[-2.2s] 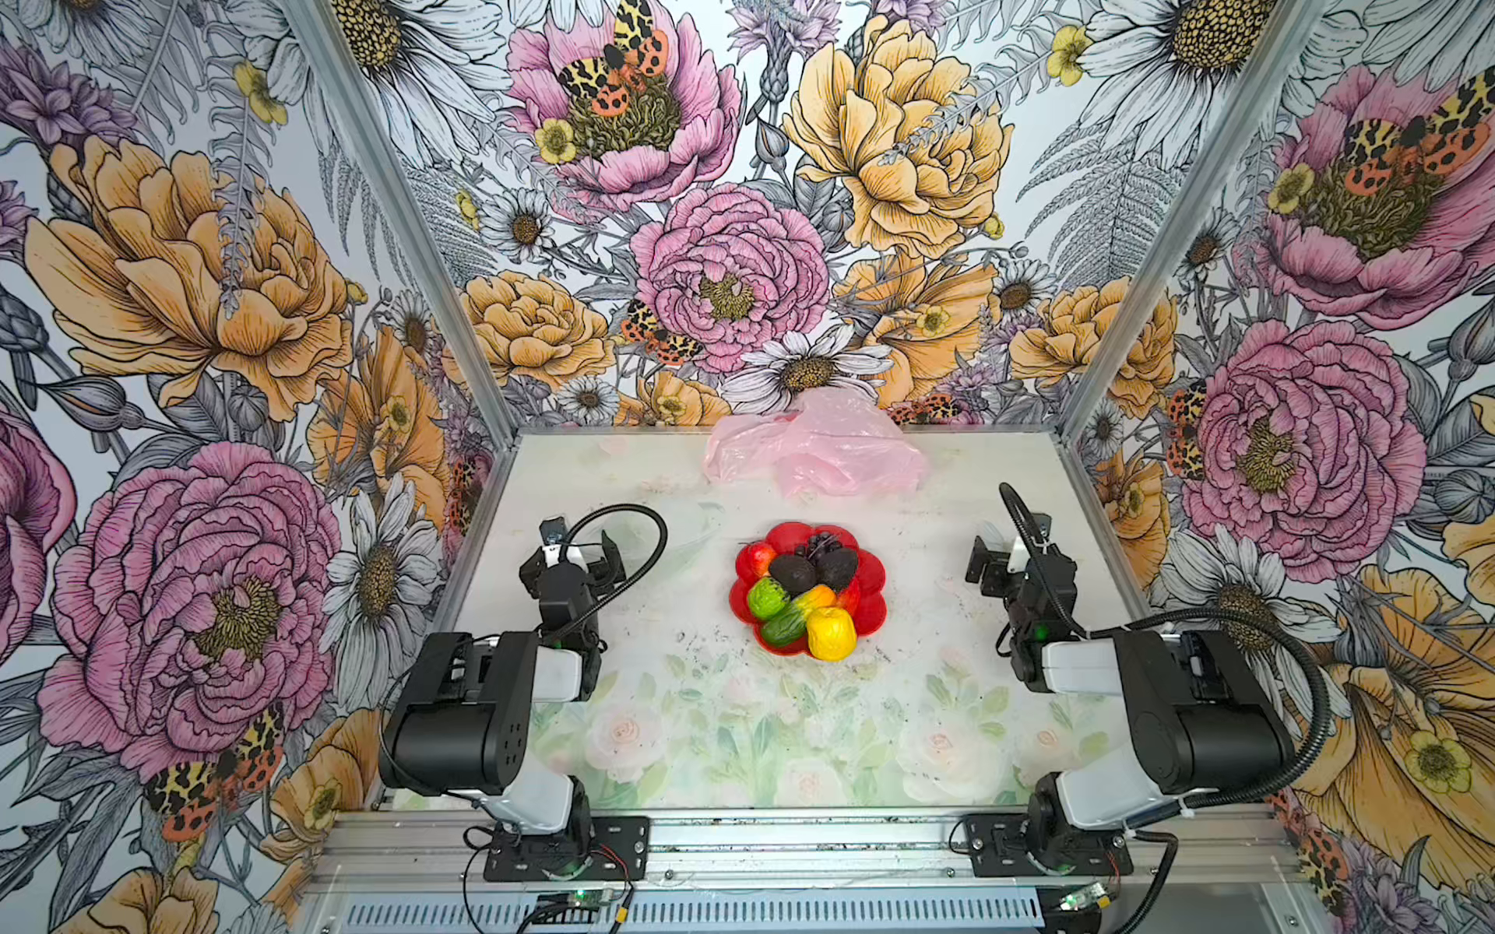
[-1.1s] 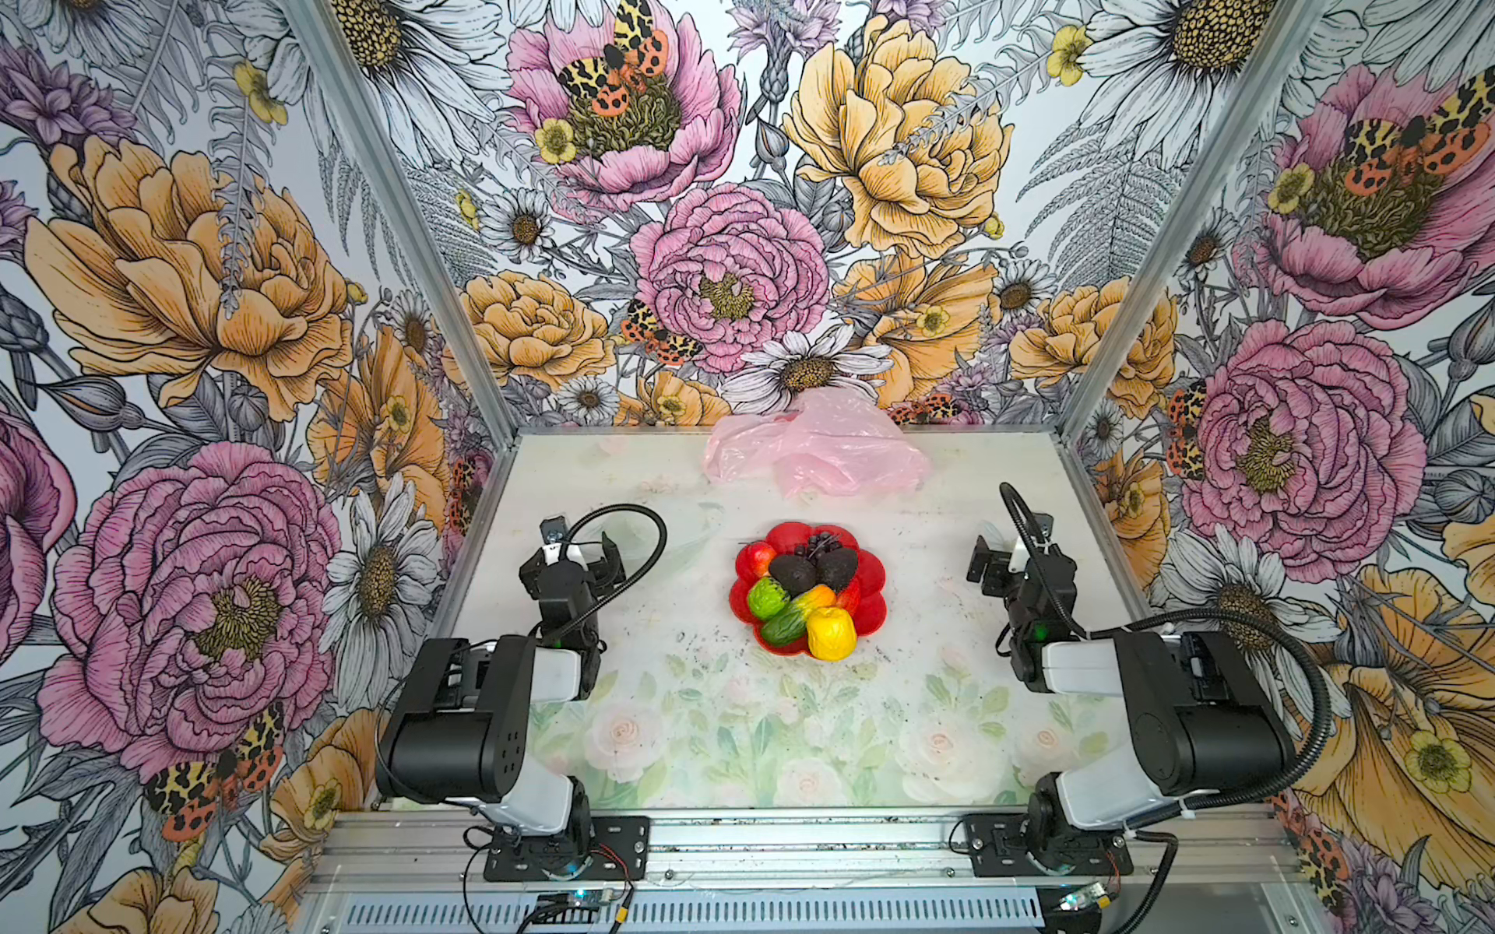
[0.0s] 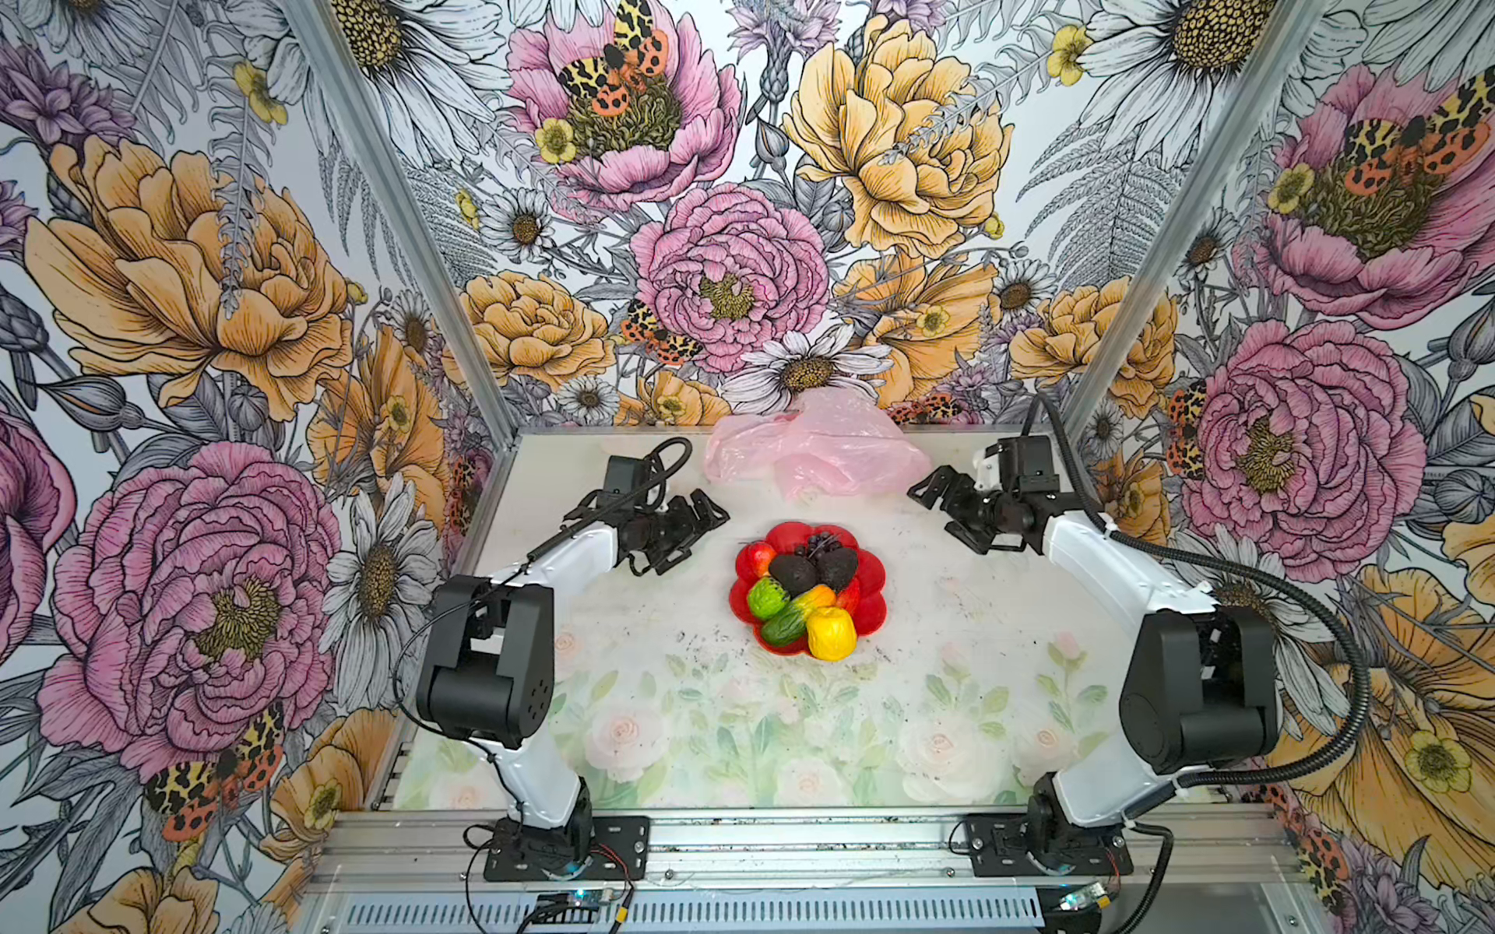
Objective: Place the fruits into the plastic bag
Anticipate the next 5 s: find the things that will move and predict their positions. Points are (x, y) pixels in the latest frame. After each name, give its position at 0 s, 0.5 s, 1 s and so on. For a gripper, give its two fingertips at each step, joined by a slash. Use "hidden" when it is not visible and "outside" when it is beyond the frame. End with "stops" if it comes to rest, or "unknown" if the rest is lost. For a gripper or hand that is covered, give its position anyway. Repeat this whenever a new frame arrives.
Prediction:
pink plastic bag: (818, 446) (818, 446) (818, 446) (818, 446) (811, 442) (820, 425) (833, 416) (817, 438) (790, 449) (721, 460) (696, 507)
red flower-shaped plate: (808, 588) (814, 590) (829, 592) (850, 595) stops
yellow bell pepper: (832, 633) (840, 633) (859, 634) (883, 637) stops
round green fruit: (766, 600) (773, 602) (789, 605) (811, 609) stops
green and orange papaya: (799, 614) (805, 616) (821, 618) (846, 621) stops
red apple: (757, 560) (761, 565) (774, 568) (792, 570) stops
dark avocado: (794, 572) (800, 574) (814, 576) (834, 579) stops
dark round fruit: (836, 567) (841, 566) (854, 567) (874, 570) stops
dark grape bunch: (818, 549) (822, 549) (834, 550) (853, 553) stops
orange-red oblong fruit: (846, 600) (853, 600) (869, 601) (890, 602) stops
robot's left gripper: (692, 551)/(729, 517) (736, 573)/(773, 541) (774, 584)/(814, 555) (761, 592)/(800, 561) (688, 566)/(722, 529) (628, 546)/(654, 503) (656, 515)/(673, 473) (687, 501)/(703, 462) (698, 484)/(699, 483) (609, 379)/(610, 377) (638, 574)/(639, 573)
robot's right gripper: (909, 493)/(944, 526) (872, 533)/(910, 564) (891, 534)/(929, 566) (903, 458)/(940, 490) (888, 452)/(898, 462) (886, 407)/(887, 407) (894, 379)/(894, 379) (881, 397)/(882, 397) (877, 410)/(877, 410) (881, 419)/(902, 429) (788, 461)/(815, 467)

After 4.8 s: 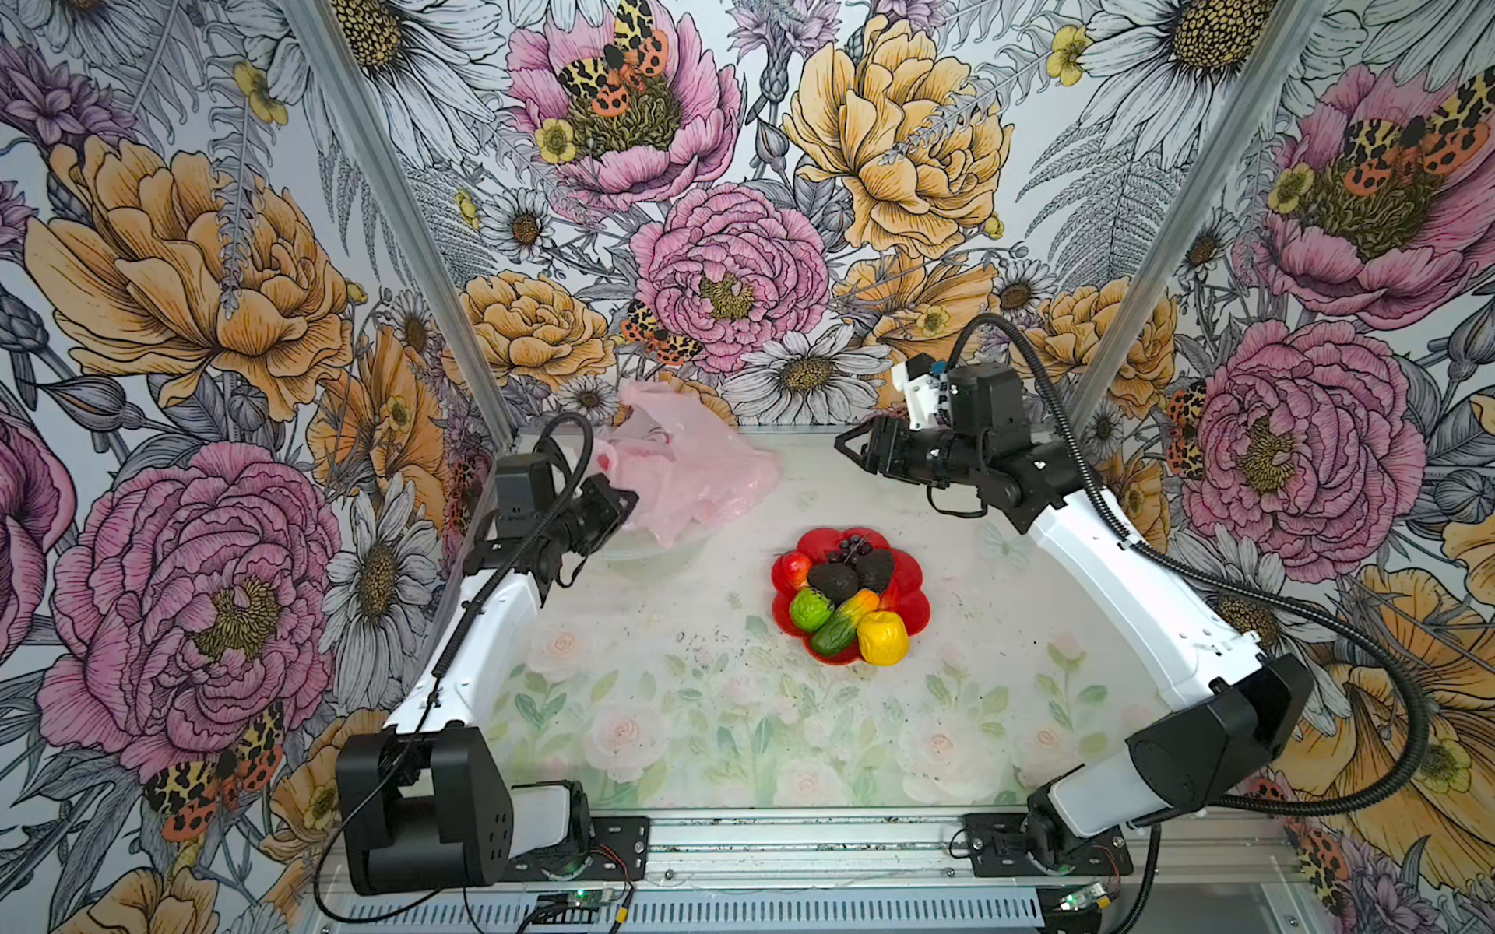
pink plastic bag: (680, 467) (705, 537) (706, 568) (698, 593) (691, 583) (691, 552) (693, 456) (700, 498) (700, 508) stops
yellow bell pepper: (883, 637) (883, 637) (883, 637) (883, 637) hidden hidden (883, 637) (893, 662) (907, 696) stops
robot's left gripper: (636, 498)/(637, 496) (658, 601)/(659, 600) (666, 650)/(667, 649) (663, 667)/(664, 666) (662, 674)/(663, 673) (648, 647)/(649, 646) (585, 505)/(587, 504) (660, 541)/(662, 541) (687, 524)/(689, 524) (682, 535)/(684, 535) (676, 543)/(678, 543)
robot's right gripper: (836, 443)/(861, 451) (719, 459)/(752, 461) (648, 523)/(684, 501) (639, 543)/(677, 503) (655, 576)/(686, 542) (679, 503)/(680, 503) (730, 370)/(730, 370) (803, 571)/(833, 577) (790, 513)/(848, 514) (840, 556)/(903, 559) (842, 585)/(904, 588)

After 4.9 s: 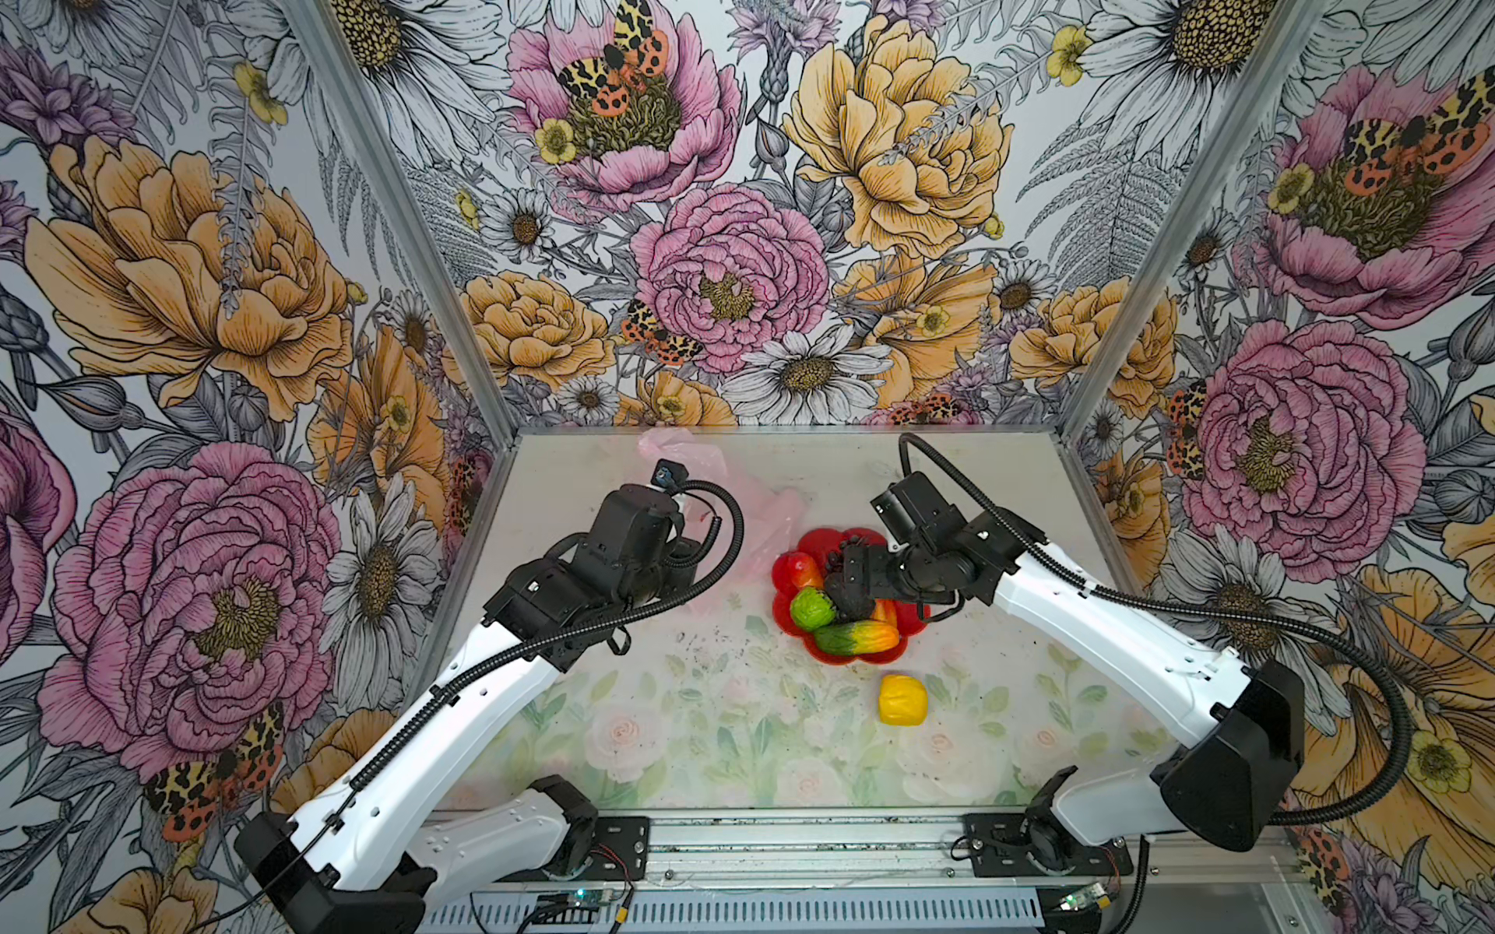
pink plastic bag: (708, 511) (708, 511) (698, 516) (696, 521) (722, 481) (733, 494) (738, 495) (743, 497) (745, 482) (758, 354) (734, 385)
robot's left gripper: (676, 543)/(678, 543) (676, 543)/(678, 543) (687, 547)/(689, 548) (687, 543)/(689, 544) (650, 531)/(652, 531) (669, 507)/(671, 508) (688, 500)/(690, 501) (698, 496)/(700, 497) (679, 496)/(681, 497) (677, 301)/(679, 301) (625, 508)/(627, 508)
robot's right gripper: (844, 581)/(906, 585) (820, 571)/(881, 575) (690, 478)/(744, 477) (688, 511)/(726, 506) (782, 456)/(783, 456) (799, 557)/(832, 573) (802, 484)/(863, 485) (766, 482)/(827, 468) (812, 444)/(813, 443) (833, 254)/(833, 255) (801, 430)/(801, 430)

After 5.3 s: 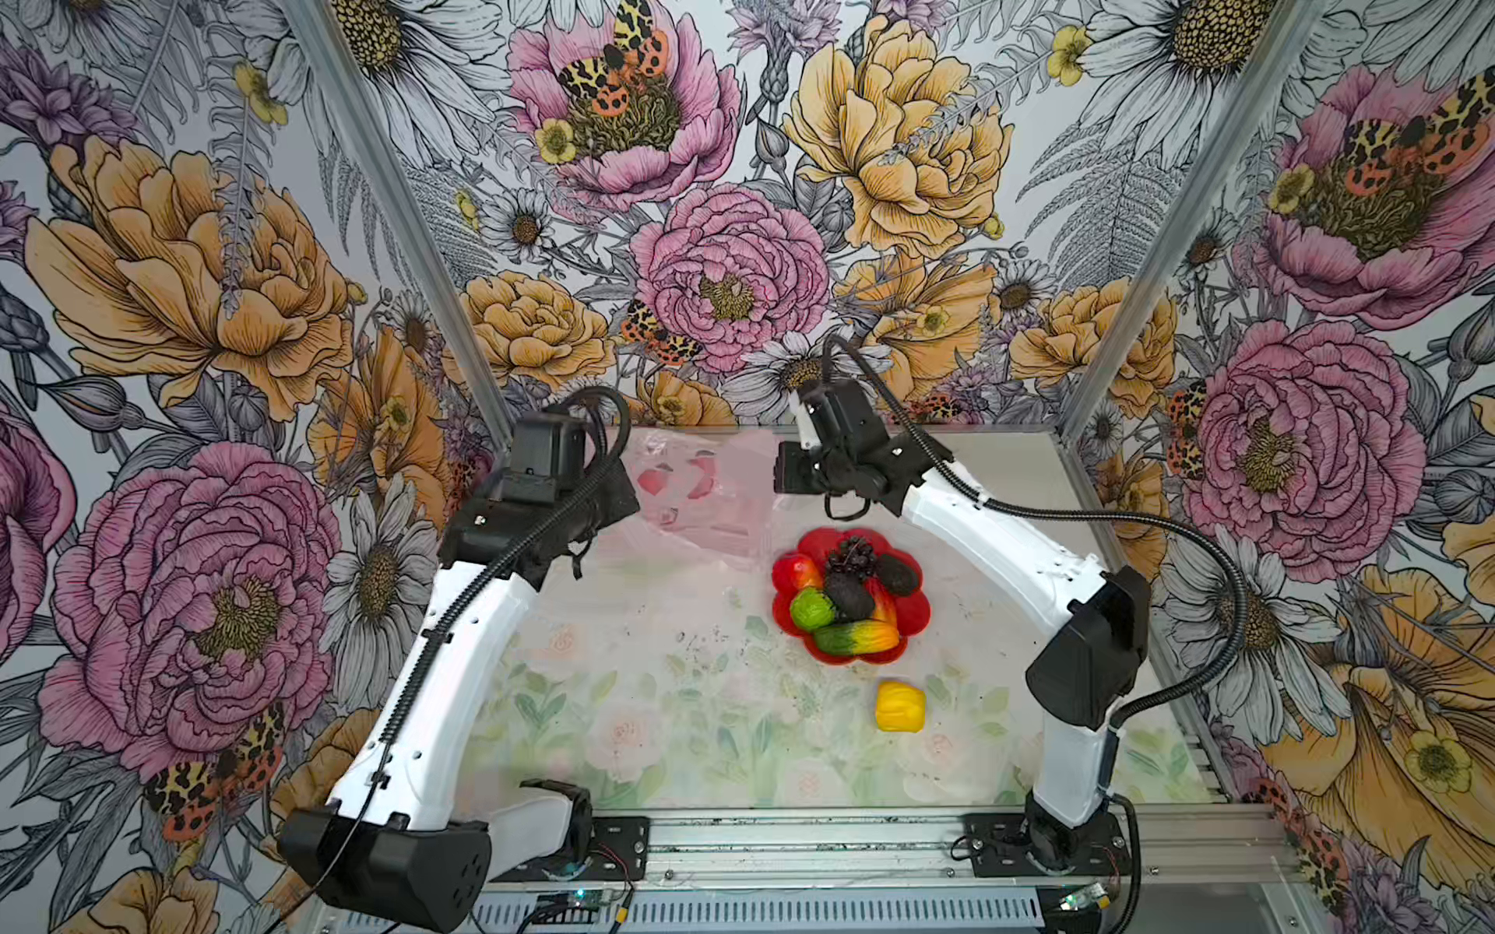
pink plastic bag: (701, 495) (818, 222) (710, 469) (687, 515) (684, 511) (684, 511) (688, 508) (691, 504) (689, 504) (696, 507) (703, 509)
yellow bell pepper: (899, 705) (899, 705) (899, 705) (899, 705) (899, 705) (899, 705) (847, 656) (760, 584) (684, 532) stops
robot's left gripper: (621, 490)/(623, 489) (682, 329)/(684, 329) (616, 563)/(618, 563) (638, 565)/(640, 564) (655, 566)/(657, 566) (655, 565)/(657, 565) (667, 566)/(669, 566) (665, 558)/(667, 558) (666, 550)/(668, 550) (671, 556)/(672, 556) (671, 564)/(673, 564)
robot's right gripper: (777, 468)/(778, 468) (835, 214)/(836, 214) (765, 554)/(766, 554) (758, 508)/(811, 514) (860, 666)/(927, 665) (866, 712)/(930, 709) (877, 703)/(909, 705) (734, 544)/(765, 550) (675, 532)/(705, 538) (686, 513)/(737, 527) (744, 404)/(797, 423)

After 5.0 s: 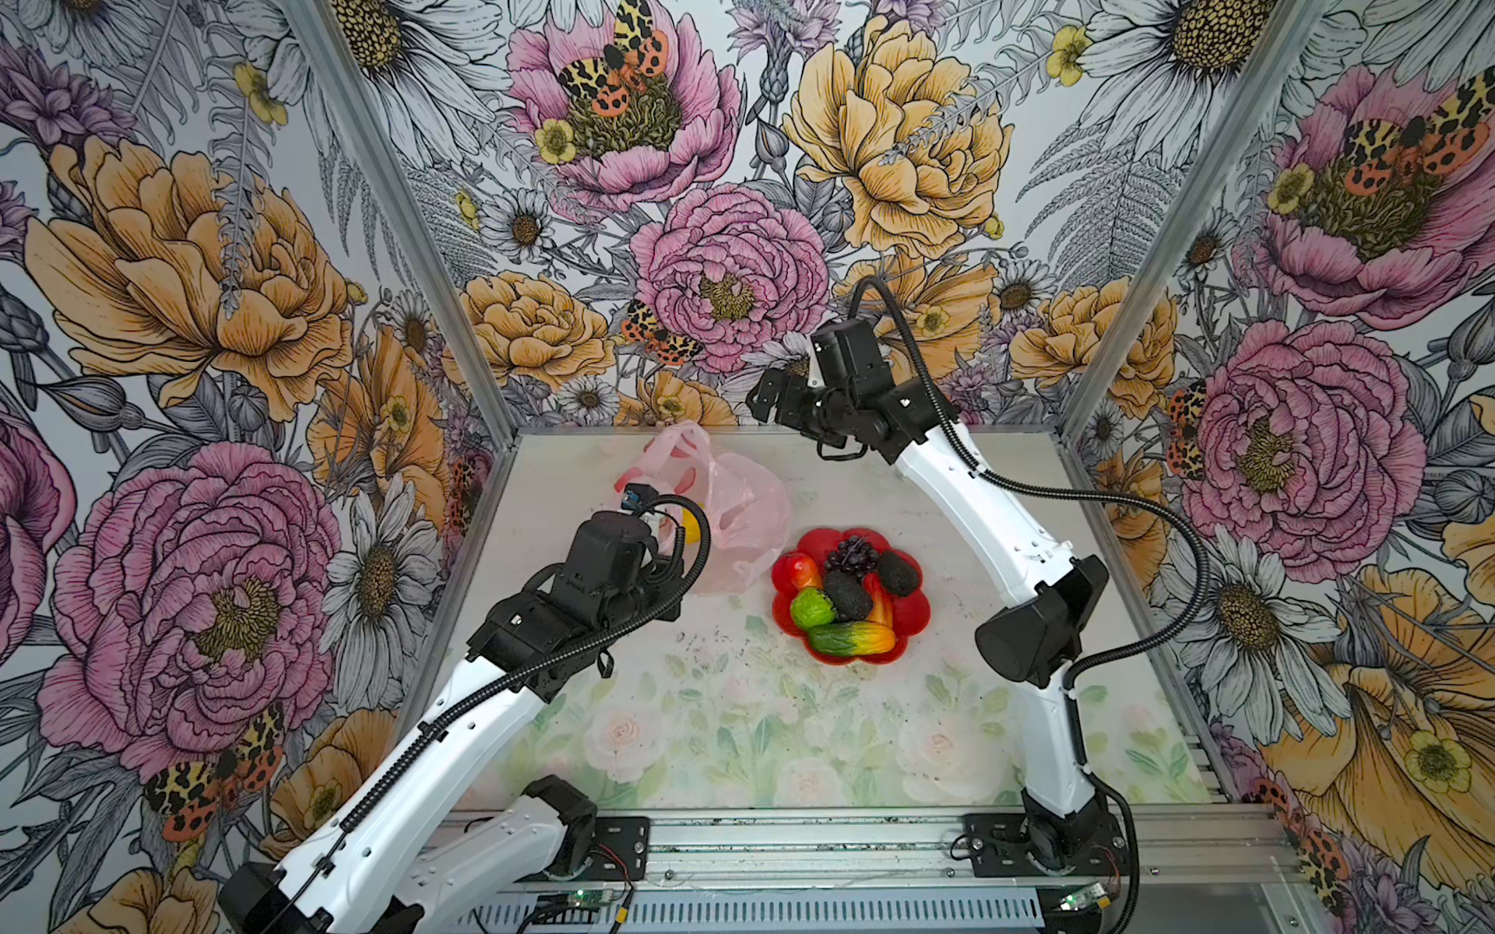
pink plastic bag: (703, 509) (703, 509) (703, 509) (703, 509) (706, 504) (712, 494) (671, 531) (689, 529) (711, 524) stops
yellow bell pepper: (684, 530) (684, 530) (684, 530) (684, 530) (684, 530) hidden hidden hidden hidden (717, 516) hidden
robot's left gripper: (671, 565)/(673, 565) (674, 568)/(675, 568) (680, 561)/(682, 562) (678, 562)/(680, 562) (668, 560)/(669, 560) (587, 562)/(588, 562) (509, 531)/(511, 531) (551, 524)/(573, 524) (563, 579)/(634, 569) (588, 557)/(655, 560) (597, 581)/(647, 586)
robot's right gripper: (747, 400)/(801, 420) (714, 496)/(776, 490) (702, 522)/(746, 516) (706, 518)/(742, 514) (725, 507)/(726, 507) (774, 414)/(775, 414) (763, 453)/(764, 453) (705, 368)/(706, 368) (725, 454)/(725, 454) (729, 439)/(729, 439) (721, 420)/(722, 420)

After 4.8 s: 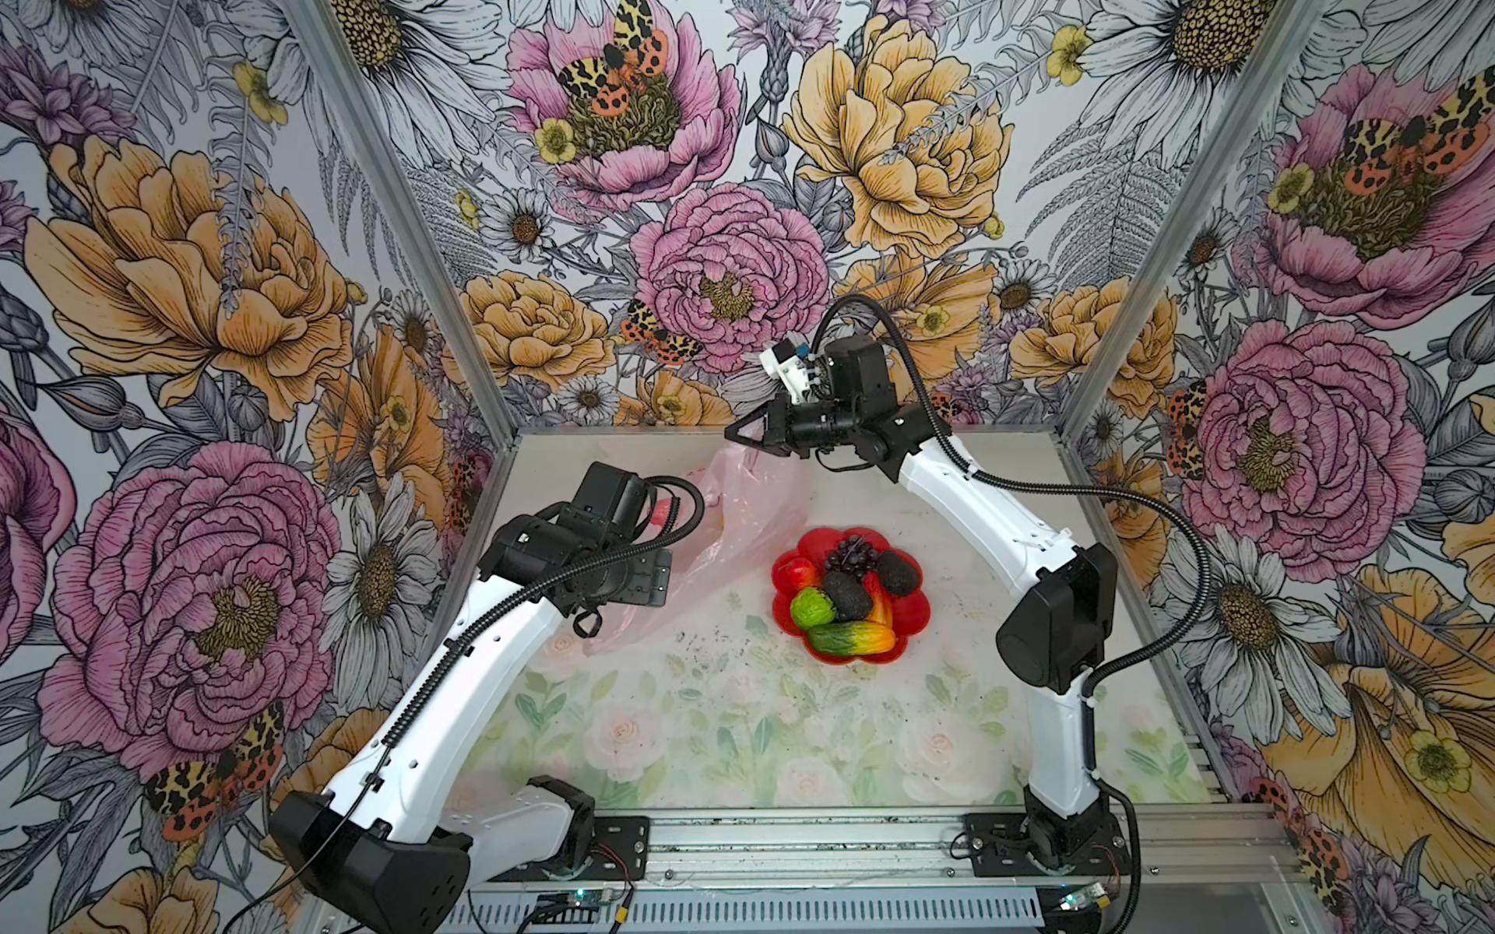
pink plastic bag: (708, 532) (710, 523) (708, 507) (683, 472) (697, 529) (709, 520) (720, 511) stops
dark grape bunch: (853, 558) (853, 558) (853, 558) (853, 558) (853, 558) (853, 558) (853, 558) (853, 558) (853, 558) (850, 572) (848, 588)
robot's left gripper: (595, 571)/(658, 578) (598, 603)/(641, 608) (593, 557)/(595, 557) (570, 450)/(572, 449) (623, 582)/(624, 581) (660, 554)/(661, 553) (671, 539)/(672, 539) (672, 537)/(673, 536) stops
robot's right gripper: (727, 433)/(727, 433) (720, 420)/(721, 420) (733, 406)/(733, 407) (738, 349)/(738, 349) (813, 515)/(814, 515) (797, 478)/(845, 474) (850, 589)/(899, 589) (824, 603)/(866, 593) (830, 601)/(868, 588) (841, 592)/(860, 586) (811, 546)/(829, 549)

